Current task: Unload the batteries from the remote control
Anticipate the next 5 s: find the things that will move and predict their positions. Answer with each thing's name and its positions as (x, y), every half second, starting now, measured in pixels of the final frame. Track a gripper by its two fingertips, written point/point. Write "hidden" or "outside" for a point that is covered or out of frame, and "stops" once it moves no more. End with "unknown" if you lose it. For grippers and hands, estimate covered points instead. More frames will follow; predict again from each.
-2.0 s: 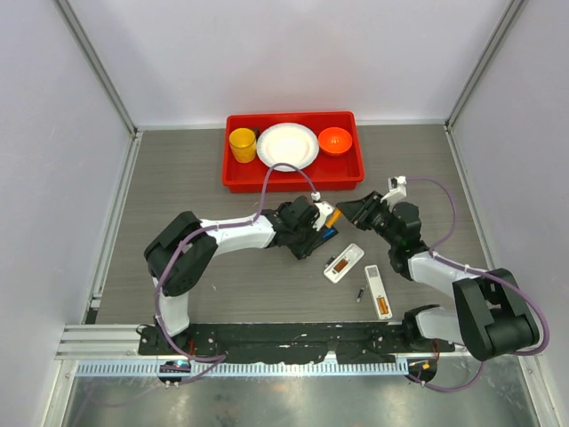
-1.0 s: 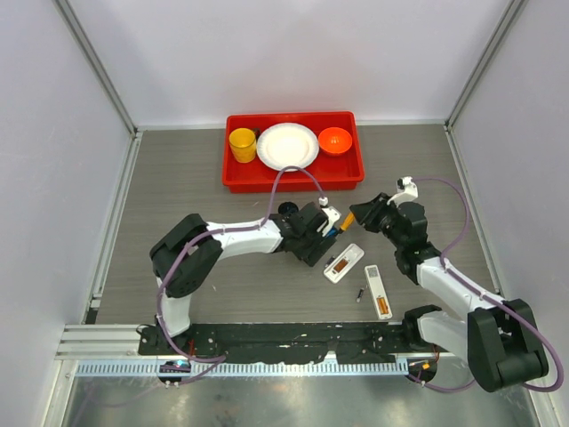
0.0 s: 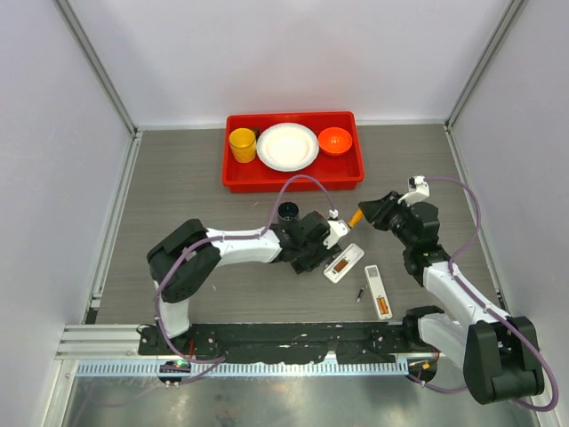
orange-handled screwdriver: (353, 222) (351, 225) (350, 227) (350, 228) (350, 226) (351, 227) (350, 227) (349, 227) (349, 229) (348, 230) (346, 236)
robot's right gripper: (361, 204)/(365, 205) (358, 207)/(363, 208) (356, 212)/(361, 213) (356, 211)/(360, 212) (357, 209)/(361, 211) (356, 211)/(360, 213) (354, 212)/(358, 213) (352, 213)/(356, 215) (353, 216)/(356, 217) (352, 218)/(355, 220) (353, 222)/(357, 224)

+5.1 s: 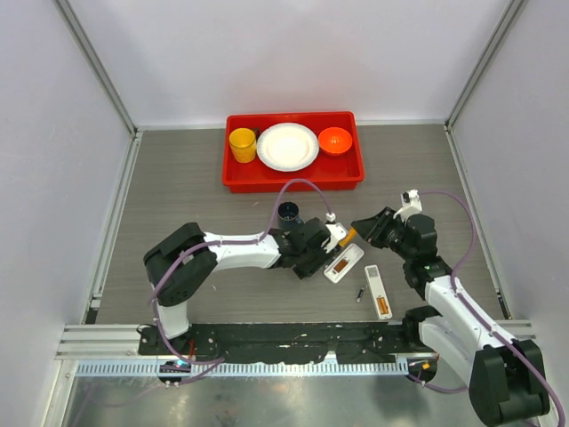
orange-handled screwdriver: (345, 239) (342, 238) (344, 234) (344, 232) (344, 233) (343, 233) (348, 234) stops
robot's left gripper: (308, 258)/(316, 267) (307, 229)/(327, 250) (338, 246)/(341, 250) (342, 246)/(345, 249) (341, 247)/(345, 251) (338, 245)/(342, 250) (303, 234)/(321, 254) (295, 253)/(309, 272) (301, 257)/(310, 268) stops
robot's right gripper: (353, 224)/(357, 225) (352, 221)/(355, 222) (351, 218)/(353, 218) (349, 218)/(358, 219) (348, 218)/(351, 218) (347, 219)/(349, 219) (358, 221)/(362, 222) (357, 216)/(361, 216) (352, 210)/(356, 210) (352, 211)/(356, 211) (353, 215)/(357, 216)

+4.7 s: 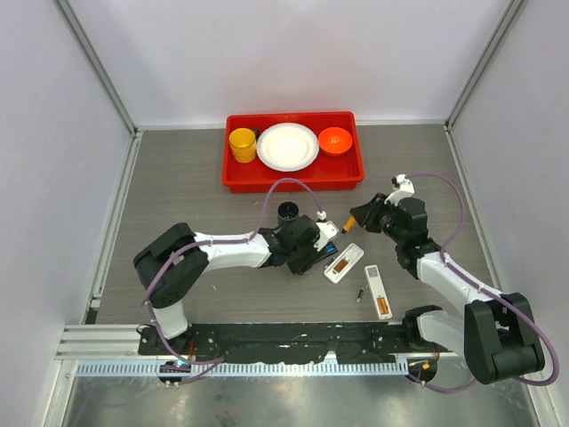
orange-handled screwdriver: (347, 227) (347, 232) (347, 232) (346, 232) (344, 231) (340, 234) (340, 240) (350, 249) (348, 248) (346, 249) (343, 251)
robot's left gripper: (302, 258)/(310, 267) (303, 258)/(310, 267) (303, 258)/(310, 267) (303, 258)/(310, 267) (303, 258)/(310, 267) (303, 258)/(310, 267) (306, 257)/(313, 266) (306, 257)/(313, 266) (306, 257)/(313, 266) (290, 244)/(308, 259) (288, 236)/(309, 248)
robot's right gripper: (352, 211)/(356, 211) (352, 218)/(357, 218) (352, 217)/(356, 217) (351, 217)/(355, 217) (346, 216)/(350, 216) (343, 215)/(347, 216) (340, 221)/(343, 222) (354, 216)/(355, 217) (336, 209)/(353, 211) (330, 220)/(352, 218) (313, 247)/(334, 238)

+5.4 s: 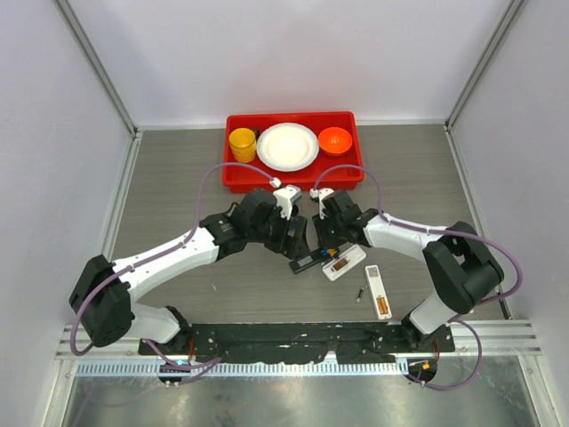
orange-handled screwdriver: (336, 255) (334, 254) (336, 232) (338, 230) (313, 230) (312, 234) (327, 231) (341, 228) (344, 227) (343, 223) (341, 220)
robot's left gripper: (288, 240)/(309, 251) (287, 240)/(308, 249) (318, 235)/(338, 242) (341, 240)/(344, 242) (313, 240)/(318, 242) (313, 240)/(318, 243) (316, 241)/(321, 245) (294, 240)/(316, 258) (291, 253)/(308, 275) (300, 255)/(308, 265) (301, 255)/(308, 265)
robot's right gripper: (320, 246)/(327, 242) (323, 237)/(328, 236) (332, 216)/(335, 217) (340, 216)/(346, 219) (324, 215)/(344, 217) (314, 220)/(325, 218) (313, 221)/(316, 220) (344, 214)/(348, 215) (353, 213)/(358, 215) (347, 210)/(352, 211) (343, 205)/(349, 206)

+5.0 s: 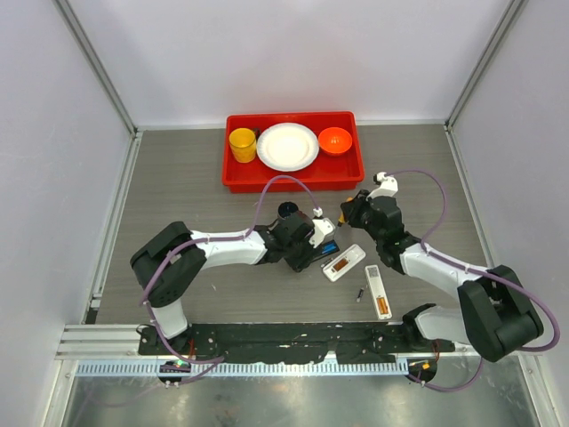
blue battery: (328, 246) (328, 246) (328, 246) (328, 246) (330, 246) (330, 246) (328, 246) (326, 242) (307, 252) (275, 273) (258, 283)
blue battery: (330, 249) (330, 249) (330, 249) (330, 249) (331, 249) (331, 249) (330, 249) (328, 246) (329, 243) (332, 239) (334, 236)
robot's left gripper: (301, 255)/(308, 265) (301, 256)/(309, 265) (302, 256)/(309, 265) (302, 256)/(309, 265) (303, 256)/(310, 265) (303, 256)/(310, 265) (302, 257)/(309, 266) (301, 257)/(308, 265) (305, 253)/(313, 261) (308, 251)/(316, 259) (307, 246)/(321, 258)
robot's right gripper: (343, 205)/(349, 206) (344, 206)/(349, 207) (344, 209)/(350, 210) (344, 211)/(349, 212) (347, 214)/(352, 214) (343, 212)/(347, 213) (344, 212)/(348, 214) (343, 209)/(347, 212) (334, 211)/(337, 214) (339, 217)/(342, 219) (346, 217)/(351, 219)

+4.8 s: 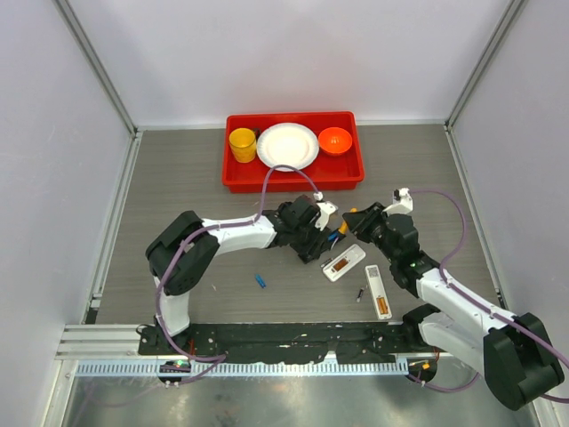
orange-handled screwdriver: (342, 230) (345, 230) (348, 230) (342, 227) (335, 221) (335, 221) (334, 222) (332, 223) (329, 220) (331, 218) (315, 228)
black remote control: (322, 246) (324, 248) (329, 253) (328, 255) stops
small black battery: (326, 262) (326, 262) hidden (338, 262) stops
robot's left gripper: (308, 248)/(318, 256) (309, 249)/(323, 261) (323, 269)/(332, 280) (302, 257)/(311, 263) (309, 236)/(309, 236) (313, 242)/(313, 243) (318, 245)/(319, 245) (319, 244)/(319, 245) (315, 245)/(316, 245) (298, 232)/(317, 247) (279, 222)/(304, 237)
robot's right gripper: (345, 215)/(349, 217) (349, 216)/(354, 218) (351, 215)/(356, 217) (346, 212)/(350, 214) (338, 207)/(343, 209) (337, 210)/(342, 212) (335, 207)/(340, 210) (331, 210)/(335, 213) (332, 209)/(336, 211) (335, 202)/(339, 204) (313, 211)/(317, 213)

